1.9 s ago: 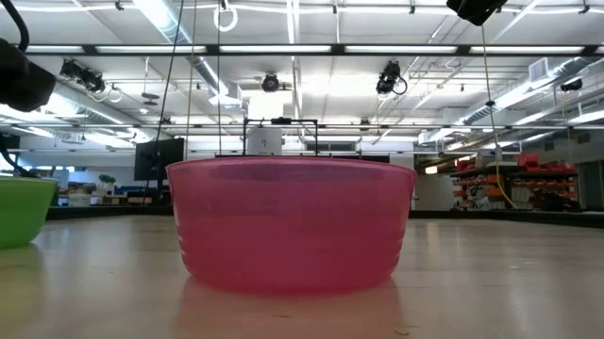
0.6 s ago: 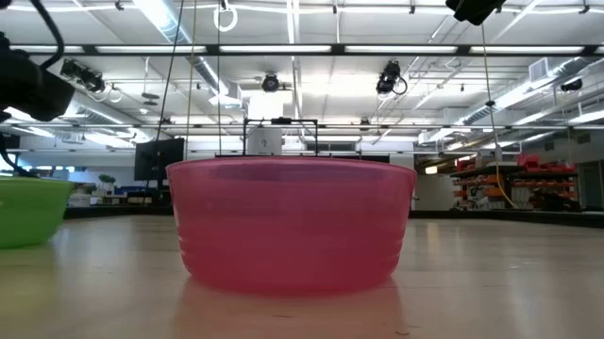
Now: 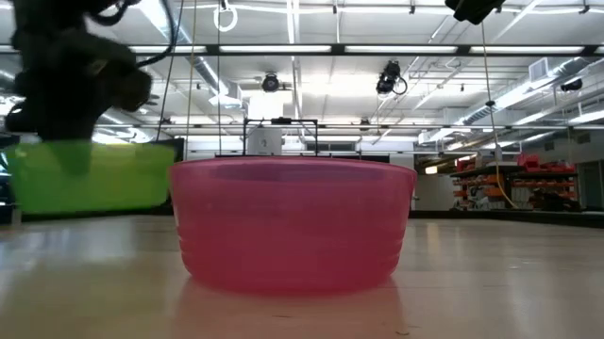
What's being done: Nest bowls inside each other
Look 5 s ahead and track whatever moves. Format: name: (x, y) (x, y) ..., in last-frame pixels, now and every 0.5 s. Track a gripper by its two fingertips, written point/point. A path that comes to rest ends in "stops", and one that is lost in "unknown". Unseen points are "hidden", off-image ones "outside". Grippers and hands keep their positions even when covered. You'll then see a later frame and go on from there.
green plastic bowl: (90, 176) (226, 54) (276, 78) (316, 108) (313, 162) (309, 174) hidden hidden hidden hidden hidden
robot's left gripper: (80, 179)/(80, 178) (203, 81)/(203, 81) (257, 70)/(257, 70) (296, 118)/(296, 118) (288, 168)/(288, 168) (278, 171)/(278, 171) (285, 169)/(288, 167) (283, 159)/(289, 156) (248, 134)/(250, 133) (195, 112)/(196, 111) (134, 84)/(134, 83)
robot's right gripper: (464, 12)/(459, 19) (460, 15)/(455, 21) (458, 16)/(453, 22) (458, 16)/(453, 22) (459, 17)/(454, 22) (459, 16)/(454, 22) (459, 16)/(454, 22) (464, 37)/(460, 43) (467, 43)/(460, 51) (433, 67)/(425, 76) (375, 118)/(370, 125)

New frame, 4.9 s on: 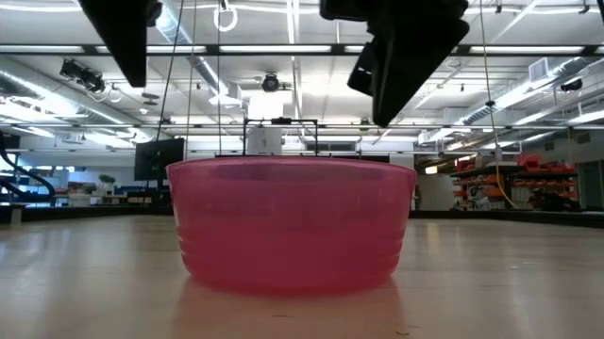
pink plastic bowl: (292, 223) (292, 223) (299, 190) (306, 157) (318, 188) (331, 225) (351, 225) (374, 225) (372, 210) (338, 78) (316, 55)
robot's left gripper: (141, 88)/(141, 88) (125, 72)/(125, 72) (130, 71)/(130, 70) (131, 71)/(131, 70) (133, 71)/(133, 70) (133, 71)/(133, 70) (133, 70)/(133, 70) (141, 69)/(141, 69) (149, 68)/(149, 68) (154, 66)/(154, 65) (170, 63)/(170, 62)
robot's right gripper: (389, 116)/(384, 123) (321, 151)/(318, 155) (319, 166)/(316, 170) (324, 189)/(321, 191) (324, 192)/(321, 194) (327, 196)/(324, 198) (339, 213)/(335, 214) (335, 212)/(334, 212) (328, 193)/(328, 193) (316, 106)/(316, 106) (312, 63)/(312, 63)

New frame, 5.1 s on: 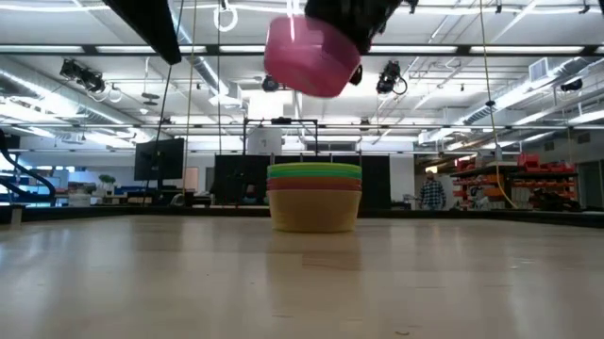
pink plastic bowl: (312, 57) (312, 129) (312, 154) (312, 174) stops
robot's left gripper: (176, 63)/(176, 63) (192, 72)/(193, 72) (192, 72)/(193, 72) (194, 72)/(194, 71) (194, 71)/(195, 71) (197, 70)/(198, 70) (224, 70)/(225, 70) outside outside outside outside
robot's right gripper: (312, 74)/(312, 74) (312, 132)/(312, 132) (315, 157)/(315, 157) (313, 158)/(314, 160) (314, 147)/(315, 150) (323, 47)/(323, 53) outside outside outside outside outside

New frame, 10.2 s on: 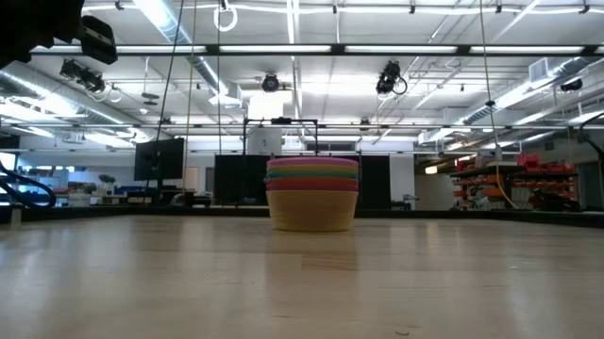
robot's left gripper: outside outside outside (111, 5)/(107, 1) (123, 18)/(120, 16) (135, 45)/(133, 43) (141, 60)/(138, 58) (143, 72)/(141, 70) (142, 75)/(139, 73) (142, 66)/(140, 64) (142, 64)/(140, 63)
robot's right gripper: outside outside outside (509, 37)/(500, 44) (478, 61)/(473, 66) (466, 83)/(462, 87) (462, 89)/(460, 92) stops

